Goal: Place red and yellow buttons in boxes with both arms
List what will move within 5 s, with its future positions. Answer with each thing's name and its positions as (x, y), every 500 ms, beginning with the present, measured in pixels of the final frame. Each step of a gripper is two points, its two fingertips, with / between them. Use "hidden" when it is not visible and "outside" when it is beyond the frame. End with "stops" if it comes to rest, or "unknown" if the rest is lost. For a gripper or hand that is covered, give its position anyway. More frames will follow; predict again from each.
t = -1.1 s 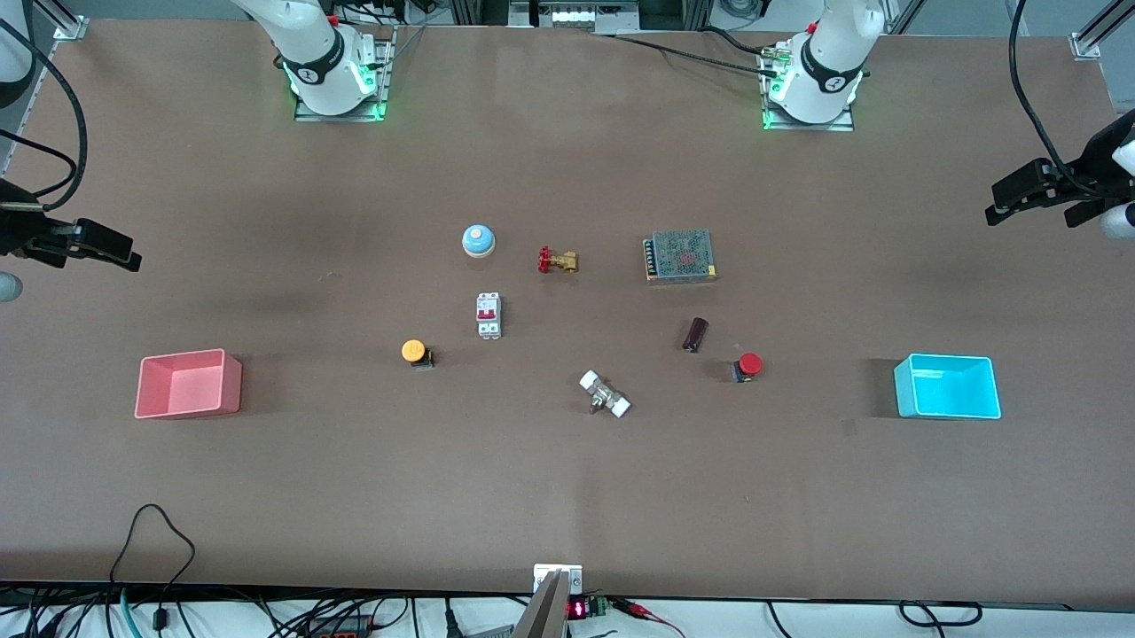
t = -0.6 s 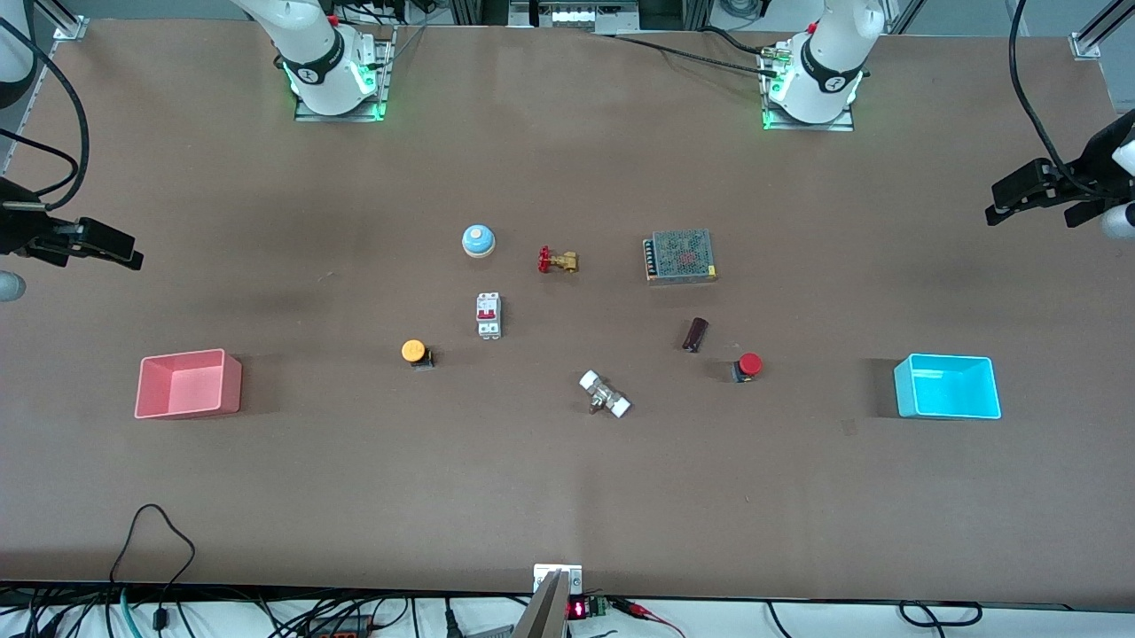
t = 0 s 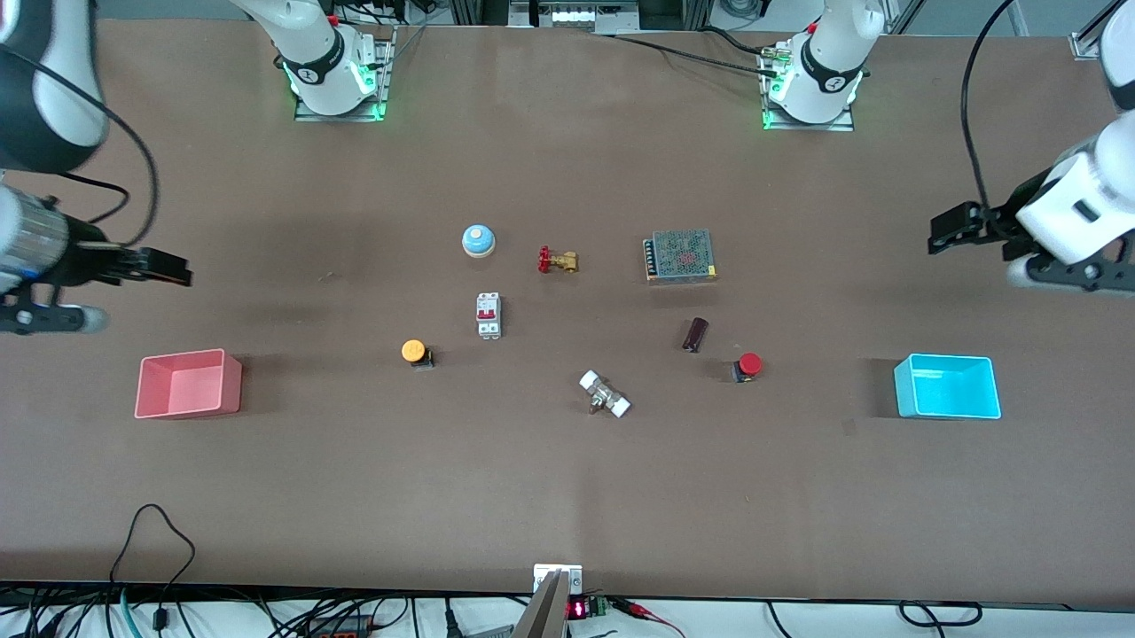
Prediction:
yellow push button: (417, 353) (417, 353) (417, 353) (417, 353) (417, 353) (417, 353) (417, 353) (417, 353) (417, 353) (410, 360) (321, 364)
red push button: (747, 367) (747, 367) (747, 367) (747, 367) (747, 367) (748, 368) (766, 376) (835, 397) (918, 407) (965, 398) (962, 393)
robot's left gripper: (930, 248)/(998, 255) (850, 293)/(912, 296) (781, 343)/(836, 341) (737, 367)/(786, 363) (727, 366)/(772, 362) (736, 365)/(759, 362) (751, 375)/(772, 372) (828, 396)/(850, 393) (924, 406)/(947, 406) (975, 392)/(998, 394) (955, 386)/(977, 388)
robot's right gripper: (125, 280)/(189, 281) (244, 328)/(303, 319) (321, 346)/(373, 336) (366, 346)/(417, 338) (379, 353)/(427, 347) (385, 353)/(432, 346) (387, 354)/(433, 347) (394, 355)/(429, 350) (402, 355)/(425, 352) (400, 358)/(420, 356) (274, 376)/(297, 378)

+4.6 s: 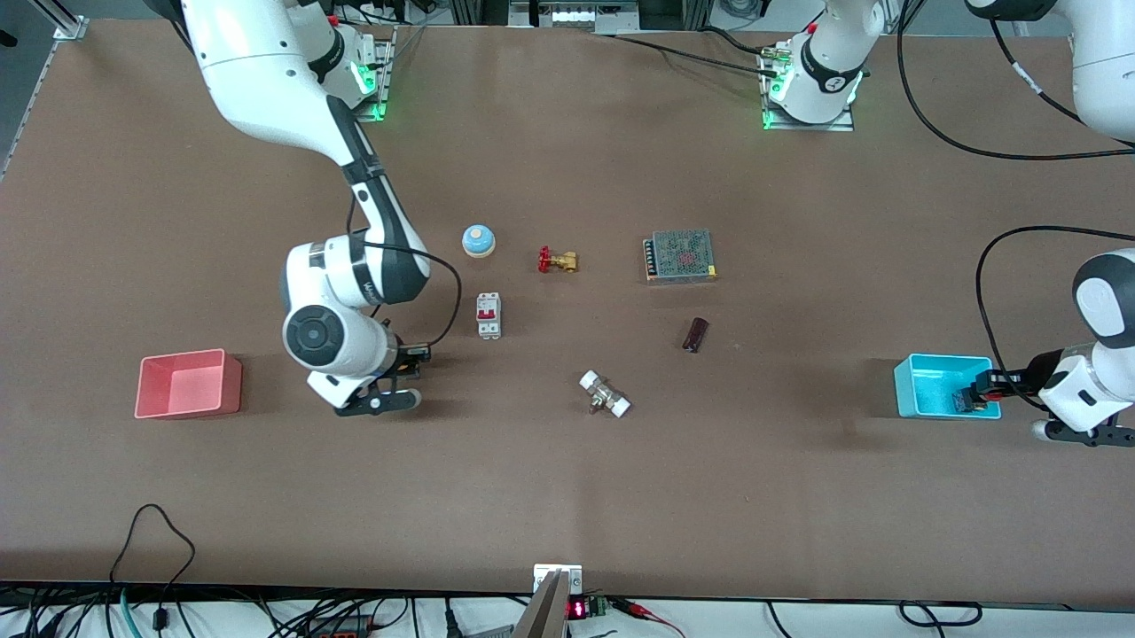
yellow push button: (408, 362) (302, 364) (196, 366) (179, 373) (188, 378) stops
red push button: (972, 395) (960, 392) (948, 389) stops
robot's left gripper: (975, 390)/(997, 392) (950, 385)/(971, 387) (939, 384)/(968, 388) (939, 400)/(981, 405) (924, 391)/(978, 395) (950, 331)/(1016, 334) (989, 264)/(1066, 264) (985, 250)/(1063, 250) (999, 237)/(1080, 238) stops
robot's right gripper: (392, 363)/(413, 361) (250, 373)/(273, 377) (173, 361)/(196, 365) (167, 363)/(188, 365) (174, 374)/(194, 376) (183, 374)/(204, 376) (149, 379)/(197, 382) (115, 354)/(171, 352) (106, 324)/(171, 318) (40, 275)/(111, 272) (46, 234)/(118, 234)

